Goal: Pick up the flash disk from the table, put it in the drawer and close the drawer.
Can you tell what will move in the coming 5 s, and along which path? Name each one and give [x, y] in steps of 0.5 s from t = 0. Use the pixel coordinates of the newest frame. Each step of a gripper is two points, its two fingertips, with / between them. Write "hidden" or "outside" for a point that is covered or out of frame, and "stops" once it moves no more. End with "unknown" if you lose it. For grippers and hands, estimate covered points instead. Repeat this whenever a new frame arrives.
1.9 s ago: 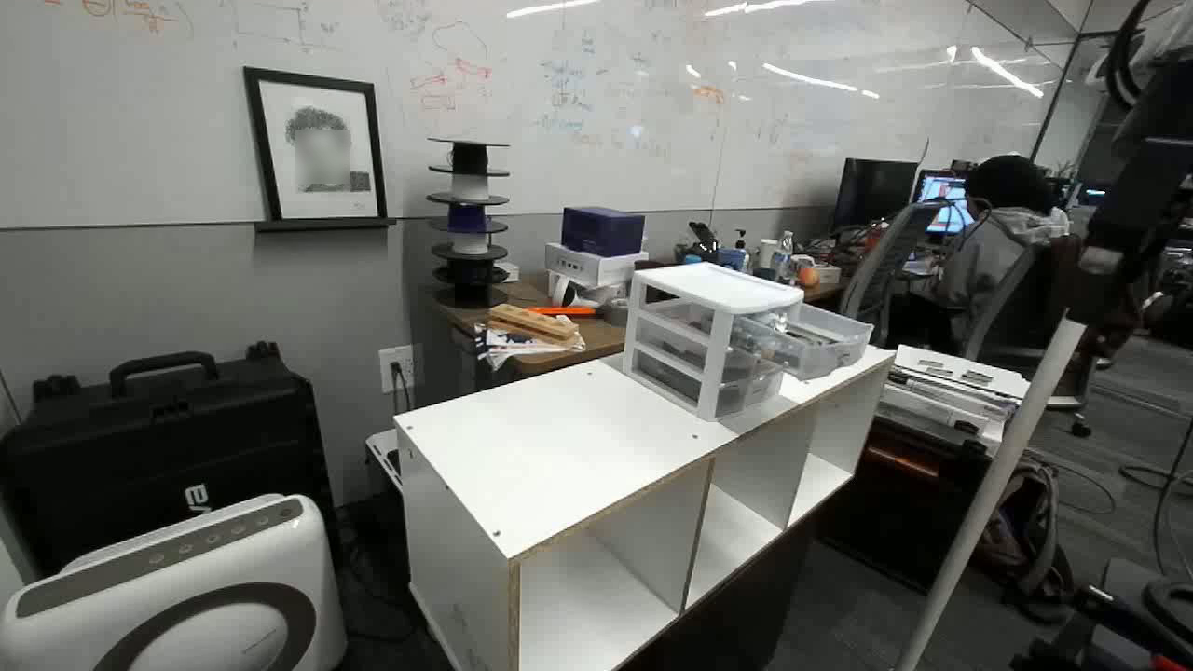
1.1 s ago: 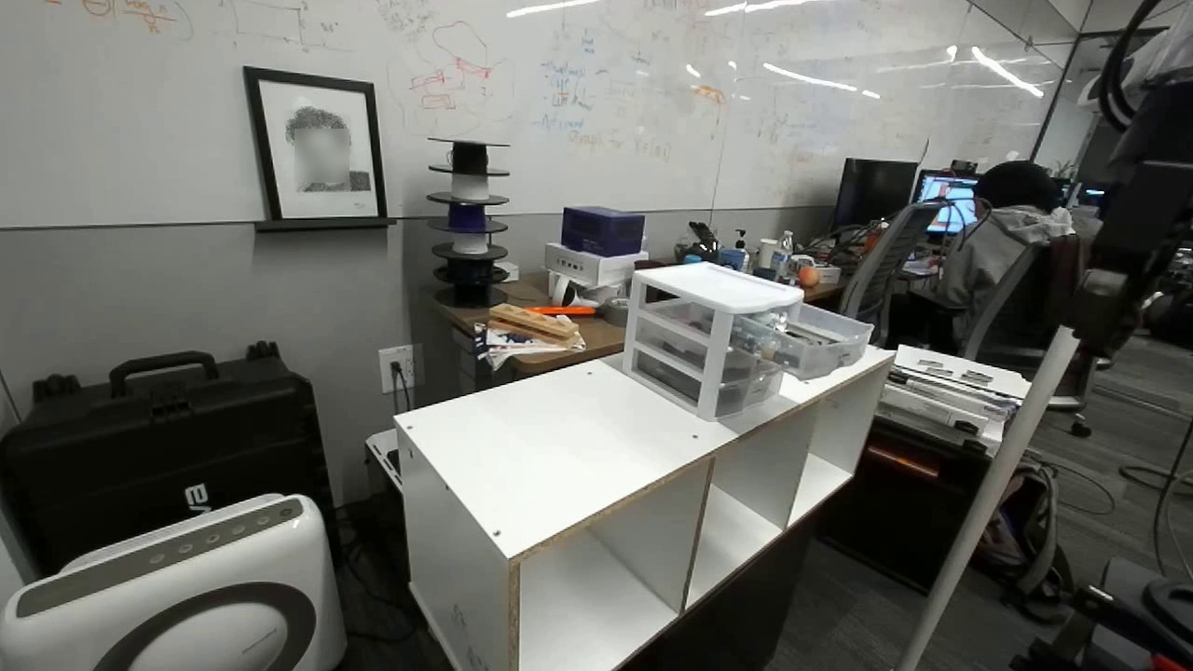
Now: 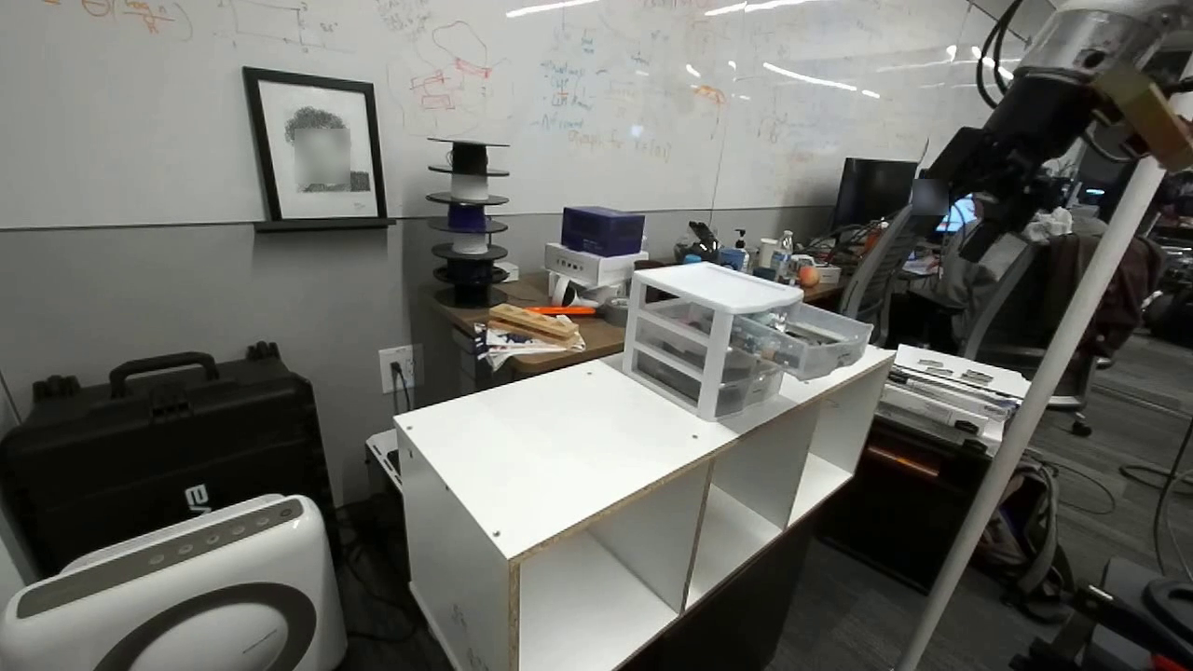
gripper: [966, 261]/[922, 240] [908, 264]/[860, 246] [856, 299]/[810, 288] [805, 337]/[761, 330] [805, 332]/[762, 324] [795, 349]/[753, 339] [754, 342]/[713, 330] [767, 354]/[726, 342] [782, 359]/[745, 353] [762, 358]/[749, 357] [767, 359]/[758, 358]

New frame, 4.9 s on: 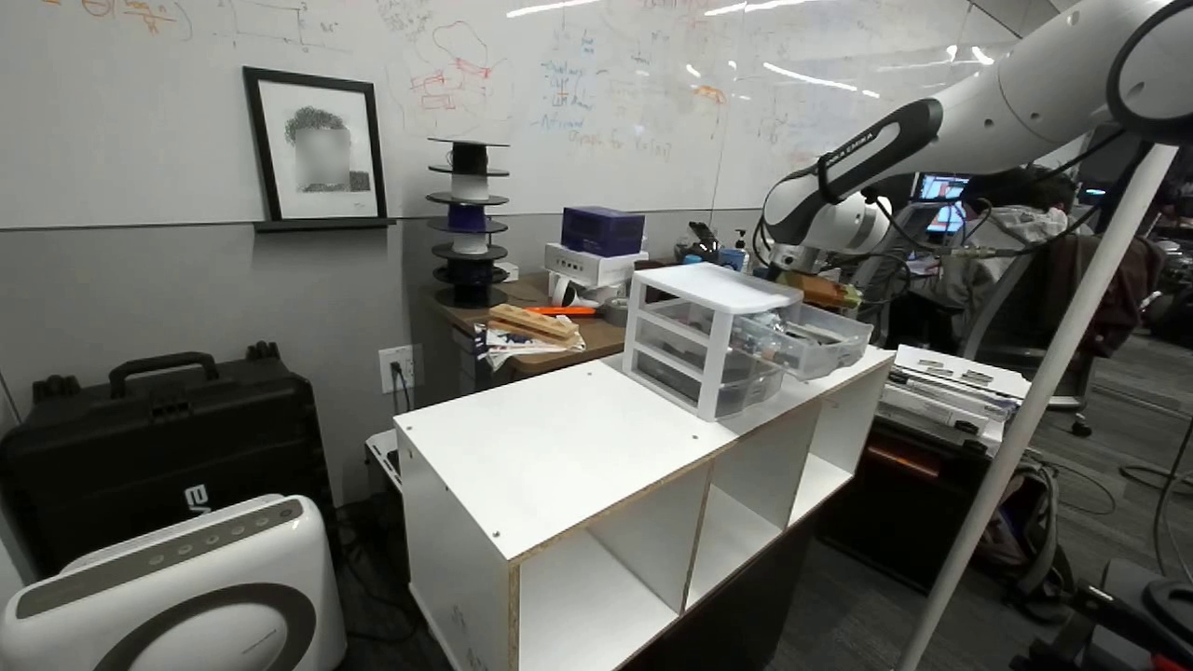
small flash disk: hidden hidden hidden [857, 289] [859, 298] [843, 322] hidden hidden hidden hidden hidden
gripper: [762, 358]/[753, 357] [793, 353]/[784, 352] [823, 330]/[813, 328] [878, 289]/[870, 292] [863, 288]/[857, 291] [837, 339]/[831, 341] [828, 323]/[809, 326] [853, 300]/[832, 300] [890, 304]/[868, 305] [916, 351]/[893, 359] [876, 376]/[867, 379]

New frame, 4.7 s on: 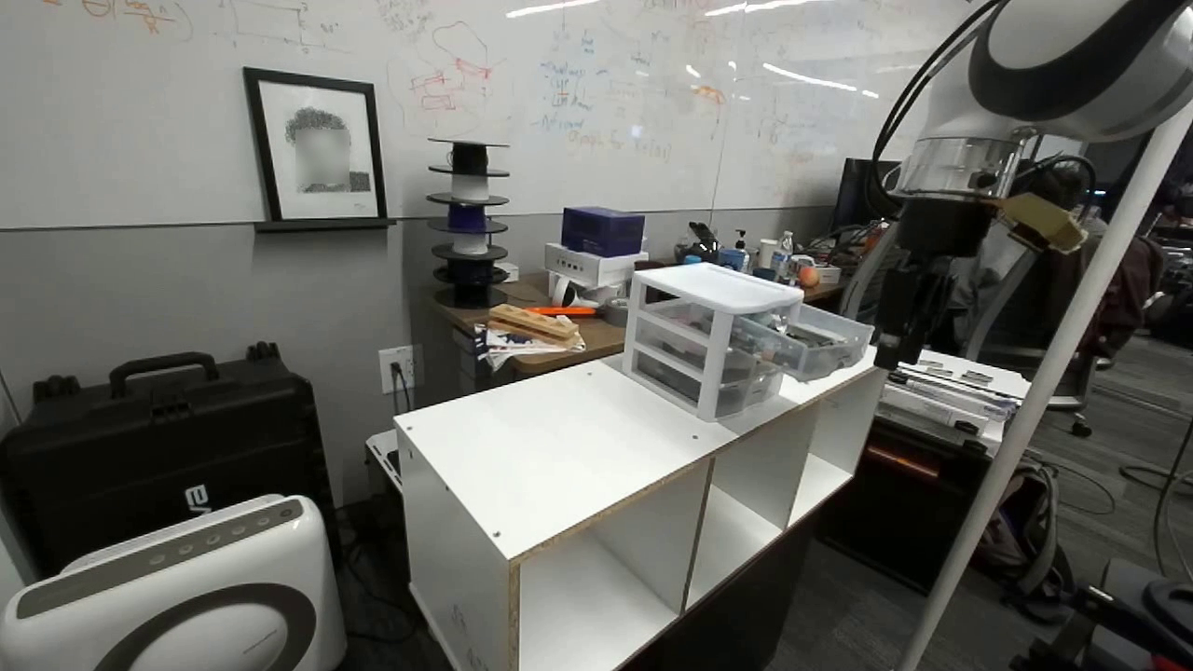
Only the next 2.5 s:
clear plastic drawer: [800, 337] [771, 327] [742, 316] [720, 308] stops
gripper: [905, 362]/[886, 369] [861, 376]/[857, 378] [826, 361]/[826, 361] [788, 341]/[788, 341] [785, 341]/[778, 341] [855, 339]/[830, 343]

